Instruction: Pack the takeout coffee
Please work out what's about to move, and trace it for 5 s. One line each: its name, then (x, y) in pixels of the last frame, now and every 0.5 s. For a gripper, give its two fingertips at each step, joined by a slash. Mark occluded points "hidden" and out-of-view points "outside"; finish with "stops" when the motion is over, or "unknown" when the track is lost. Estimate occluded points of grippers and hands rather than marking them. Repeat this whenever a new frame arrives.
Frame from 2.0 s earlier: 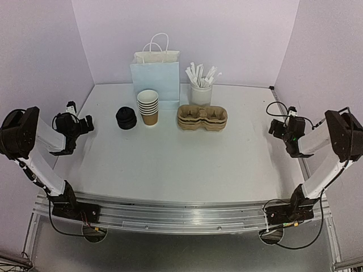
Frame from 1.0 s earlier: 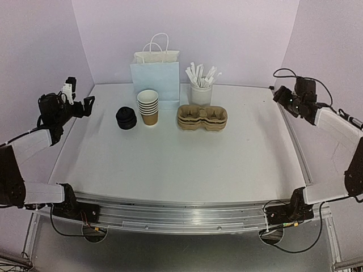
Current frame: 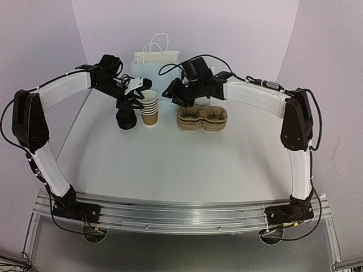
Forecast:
brown paper cup: (148, 101) (148, 101) (146, 100) (145, 96) (143, 87) (136, 79) (144, 135) (153, 144) stops
left gripper: (144, 107)/(145, 97) (147, 104)/(147, 99) (146, 102)/(147, 100) (146, 98)/(147, 97) (144, 89)/(144, 87) (136, 80)/(136, 78) (140, 137)/(141, 134) (148, 144)/(150, 139) (126, 114)/(126, 101) (122, 102)/(123, 97) (122, 105)/(123, 103)
right gripper: (162, 96)/(163, 94) (158, 101)/(159, 99) (156, 99)/(157, 98) (154, 101)/(155, 99) (154, 101)/(155, 99) (158, 98)/(159, 96) (168, 84)/(169, 82) (171, 91)/(172, 88) (170, 91)/(171, 88) (170, 92)/(171, 90) (170, 97)/(171, 95)

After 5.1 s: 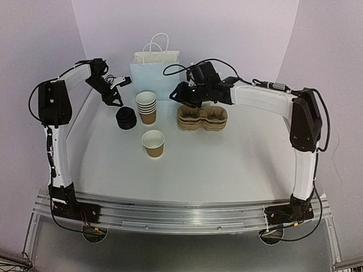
black plastic lid: (125, 113) (125, 113) (125, 113) (125, 113) (125, 112) (125, 110) (124, 111) (147, 131) (153, 136) stops
black plastic lid: (126, 116) (126, 116) (126, 116) (126, 116) (126, 118) (131, 132) (133, 137) stops
left gripper: (122, 106)/(123, 105) (122, 109)/(125, 107) (122, 109)/(124, 108) (123, 109)/(125, 108) (123, 108)/(125, 109) (123, 105)/(125, 106) (121, 105)/(124, 107) (144, 123)/(145, 125) (150, 128)/(151, 129) stops
right gripper: (170, 98)/(171, 96) (169, 98)/(170, 96) (170, 97)/(171, 95) (170, 97)/(171, 95) (170, 97)/(171, 95) (170, 97)/(171, 95) (169, 98)/(170, 96) (165, 107)/(166, 105) (164, 114)/(166, 111) (164, 116)/(165, 115) (165, 118)/(165, 116)

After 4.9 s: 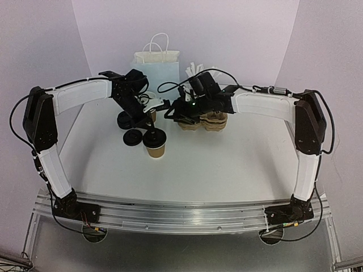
left gripper: (151, 129)/(154, 131) (152, 130)/(154, 131) (152, 130)/(154, 131) (150, 132)/(155, 130) (149, 132)/(154, 131) (139, 143)/(142, 135) (137, 152)/(140, 139) (143, 151)/(145, 139) (144, 150)/(146, 138) (145, 149)/(147, 137) (147, 149)/(149, 138)
right gripper: (164, 118)/(165, 116) (165, 119)/(166, 117) (165, 120)/(166, 118) (165, 122)/(165, 119) (163, 123)/(163, 121) (158, 126)/(158, 124) (156, 132)/(156, 130) (157, 134)/(157, 131) (157, 135)/(158, 132) stops

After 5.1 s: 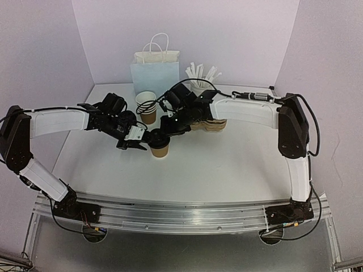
left gripper: (147, 150)/(149, 138) (149, 152)/(150, 139) (150, 151)/(151, 139) (147, 152)/(150, 139) (145, 147)/(147, 135) (144, 144)/(146, 131) (145, 147)/(148, 135) (147, 146)/(149, 134) (148, 146)/(150, 134) stops
right gripper: (159, 136)/(160, 133) (160, 137)/(160, 134) (160, 138)/(160, 136) (158, 139)/(159, 137) (156, 139)/(156, 136) (159, 138)/(159, 135) (169, 148)/(168, 145) (173, 150)/(166, 149) (172, 149)/(165, 147) (171, 147)/(166, 145) (170, 146)/(167, 143)

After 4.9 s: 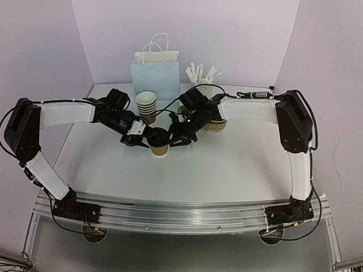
brown paper cup: (159, 143) (159, 143) (158, 143) (157, 141) (155, 140) (155, 139) (154, 138) stops
black plastic lid: (158, 138) (158, 138) (158, 137) (156, 135) (155, 134) (155, 134) (153, 133) stops
left gripper: (150, 147)/(152, 136) (151, 147)/(153, 136) (150, 146)/(153, 134) (145, 139)/(147, 126) (140, 131)/(142, 118) (138, 136)/(139, 123) (137, 137)/(138, 124) (136, 138)/(137, 125) (136, 139)/(138, 126) (138, 141)/(140, 126) (139, 141)/(141, 129)
right gripper: (170, 146)/(167, 143) (169, 147)/(167, 142) (169, 146)/(167, 141) (163, 135)/(161, 131) (157, 124)/(154, 122) (152, 127)/(142, 121) (151, 132)/(142, 124) (151, 137)/(142, 128) (150, 141)/(141, 130) stops

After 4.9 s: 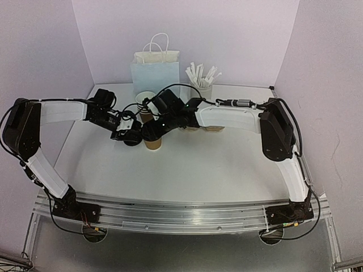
brown paper cup: (153, 137) (154, 138) (156, 139) (159, 139) (170, 108) (240, 84) (253, 106) (251, 110) stops
black plastic lid: (151, 131) (153, 132) (155, 133) (158, 133) (170, 100) (241, 77) (253, 99) (253, 103) stops
left gripper: (139, 141)/(141, 129) (140, 141)/(142, 131) (134, 140)/(135, 128) (130, 138)/(131, 124) (126, 134)/(128, 119) (126, 132)/(126, 118) (126, 132)/(126, 118) (126, 131)/(126, 118) (126, 119)/(128, 105) (144, 110)/(145, 98) (151, 105)/(150, 96)
right gripper: (150, 141)/(142, 130) (151, 141)/(143, 131) (154, 142)/(145, 131) (157, 142)/(148, 130) (169, 106)/(160, 96) (238, 80)/(232, 72) (252, 101)/(245, 95) (252, 106)/(244, 100) (252, 99)/(243, 96) (231, 85)/(225, 81) (207, 82)/(200, 78)

